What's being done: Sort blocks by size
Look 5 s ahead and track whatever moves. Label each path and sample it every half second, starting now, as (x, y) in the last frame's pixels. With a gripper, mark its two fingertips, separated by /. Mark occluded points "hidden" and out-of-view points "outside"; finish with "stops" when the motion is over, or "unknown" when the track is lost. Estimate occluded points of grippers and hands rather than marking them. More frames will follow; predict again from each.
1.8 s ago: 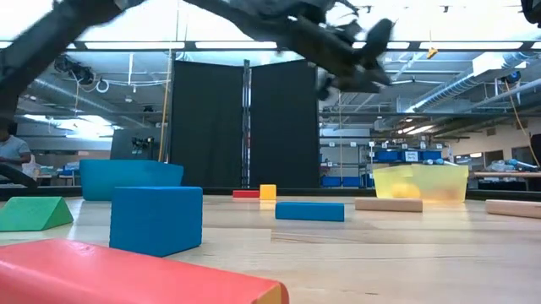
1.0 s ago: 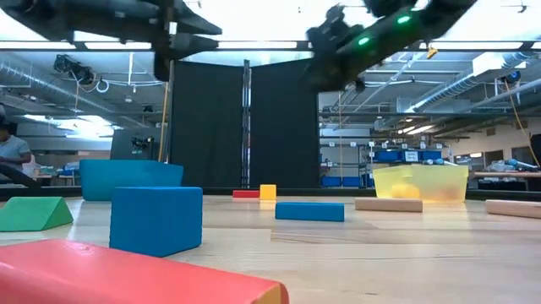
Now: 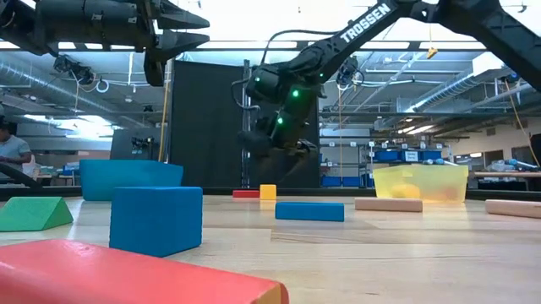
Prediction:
small yellow block: (268, 193) (276, 193) (243, 172) (184, 138) hidden hidden hidden hidden hidden hidden hidden
long blue block: (309, 211) (309, 211) (309, 211) (309, 211) (309, 211) (309, 211) (309, 211) (309, 211) (324, 193) (348, 162) (372, 131)
robot's left gripper: (210, 38)/(210, 24) (210, 39)/(210, 25) (210, 39)/(210, 26) (208, 16)/(207, 1) outside outside (237, 90)/(240, 79) (299, 163)/(302, 159) (300, 216)/(299, 220) (308, 222)/(312, 225) (368, 134)/(378, 131)
robot's right gripper: (257, 179)/(279, 179) (265, 194)/(284, 193) (275, 193)/(284, 191) (178, 128)/(189, 131) (127, 134)/(143, 141) (170, 97)/(188, 107) (301, 61)/(308, 72) outside/(364, 15) outside/(372, 8) outside outside

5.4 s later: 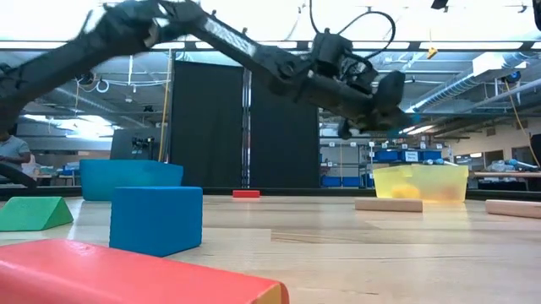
long blue block: (404, 126) (412, 176) hidden hidden hidden hidden hidden hidden hidden hidden hidden
long plain wooden block: (389, 204) (389, 204) (389, 204) (389, 204) (389, 204) (389, 204) (380, 203) (389, 129) (409, 139) hidden hidden
robot's left gripper: (404, 129)/(413, 124) (408, 149)/(427, 137) (393, 90)/(405, 80) (291, 35)/(293, 31) (214, 18)/(214, 11) (186, 18)/(185, 12) (169, 27)/(168, 20) (155, 107)/(157, 101) (168, 135)/(168, 129) (191, 126)/(164, 105) (188, 194)/(104, 192)
robot's right gripper: outside outside outside outside (359, 126)/(355, 129) (381, 212)/(376, 203) (368, 211)/(366, 207) (362, 115)/(366, 113) (407, 142)/(418, 138) (363, 116)/(382, 115) (358, 110)/(373, 111)

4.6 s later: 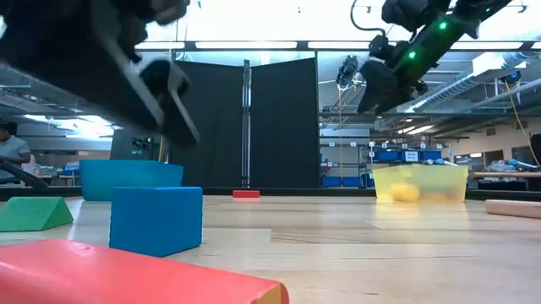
blue cube: (156, 220) (156, 220) (171, 216) (156, 142) (145, 113) (140, 143) hidden hidden hidden hidden hidden
long plain wooden block: (517, 209) (517, 209) (517, 209) (517, 209) (517, 209) (517, 209) (517, 209) (517, 209) (517, 209) (517, 209) (481, 183)
robot's left gripper: (193, 145)/(155, 128) (191, 204)/(105, 206) (204, 233)/(185, 241) (207, 96)/(211, 95) (137, 122)/(147, 124) (146, 145)/(166, 146) (186, 117)/(200, 107) (190, 86)/(200, 68) (188, 80)/(196, 59) stops
robot's right gripper: (359, 113)/(377, 113) (358, 110)/(373, 111) (356, 108)/(371, 109) (347, 93)/(359, 97) (330, 74)/(335, 81) (325, 78)/(329, 86) (374, 124)/(371, 128) (493, 173)/(491, 170) (510, 186)/(511, 185) (516, 226)/(517, 216) (495, 219)/(496, 216)

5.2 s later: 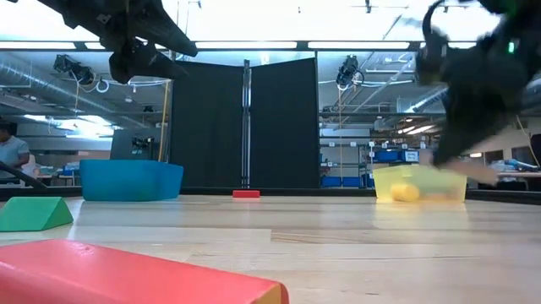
long plain wooden block: (457, 166) (390, 95) hidden hidden hidden hidden hidden hidden hidden hidden hidden
green triangular block: (35, 215) (35, 215) (35, 215) (35, 215) (35, 215) (35, 215) (38, 215) (51, 215) (41, 216) (62, 186) (126, 110)
robot's left gripper: (188, 77)/(196, 54) (189, 75)/(199, 50) (198, 84)/(210, 60) (177, 133)/(176, 108) (92, 148)/(44, 133) (68, 178)/outside (68, 212)/outside (98, 200)/(25, 214) (78, 231)/outside (75, 219)/(38, 226) (151, 99)/(156, 97)
robot's right gripper: (434, 169)/(437, 170) (377, 88)/(383, 90) (391, 145)/(399, 145) (362, 134)/(383, 137) (341, 113)/(355, 119) (329, 117)/(342, 124) (328, 115)/(340, 122) (328, 115)/(340, 122) (328, 115)/(340, 121) (327, 114)/(338, 120) (310, 32)/(306, 53)

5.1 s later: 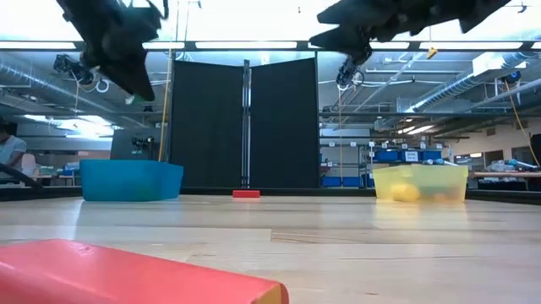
green triangular block: (139, 95) (132, 135) hidden hidden hidden hidden hidden hidden hidden hidden hidden
long red block: hidden hidden hidden hidden hidden hidden hidden (434, 116) (422, 139) (407, 167) hidden
robot's left gripper: (146, 101)/(152, 101) (135, 137)/(150, 142) (168, 135)/(182, 133) (181, 116)/(191, 107) (187, 109)/(197, 99) (187, 109)/(197, 99) (187, 109)/(197, 99) (191, 105)/(202, 93) (191, 105)/(204, 91) (191, 105)/(204, 91) (197, 117)/(212, 105)
robot's right gripper: (315, 23)/(309, 44) outside/(323, 19) (365, 72)/(359, 92) outside outside outside outside (432, 124)/(436, 131) (389, 91)/(397, 92) (395, 141)/(410, 138) (350, 98)/(367, 102)

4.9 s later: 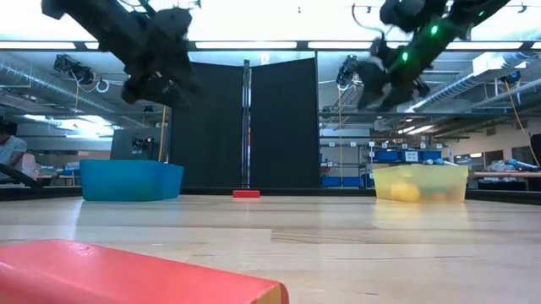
red rectangular block: (246, 194) (246, 194) (246, 194) (246, 194) (247, 194) (248, 194) (324, 151) (367, 128) (394, 132) (395, 149) hidden
robot's left gripper: (192, 110)/(205, 96) (236, 147)/(249, 145) (251, 173)/(260, 176) (239, 186)/(243, 190) (238, 202)/(241, 206) (241, 199)/(243, 202) (315, 161)/(320, 161) (363, 136)/(371, 130) (394, 136)/(403, 129) (394, 154)/(404, 146) (402, 132)/(414, 119)
robot's right gripper: (360, 111)/(379, 113) (332, 65)/(344, 75) (340, 43)/(344, 55) (345, 33)/(346, 47) (344, 31)/(345, 45) (344, 31)/(345, 45) outside outside outside outside outside

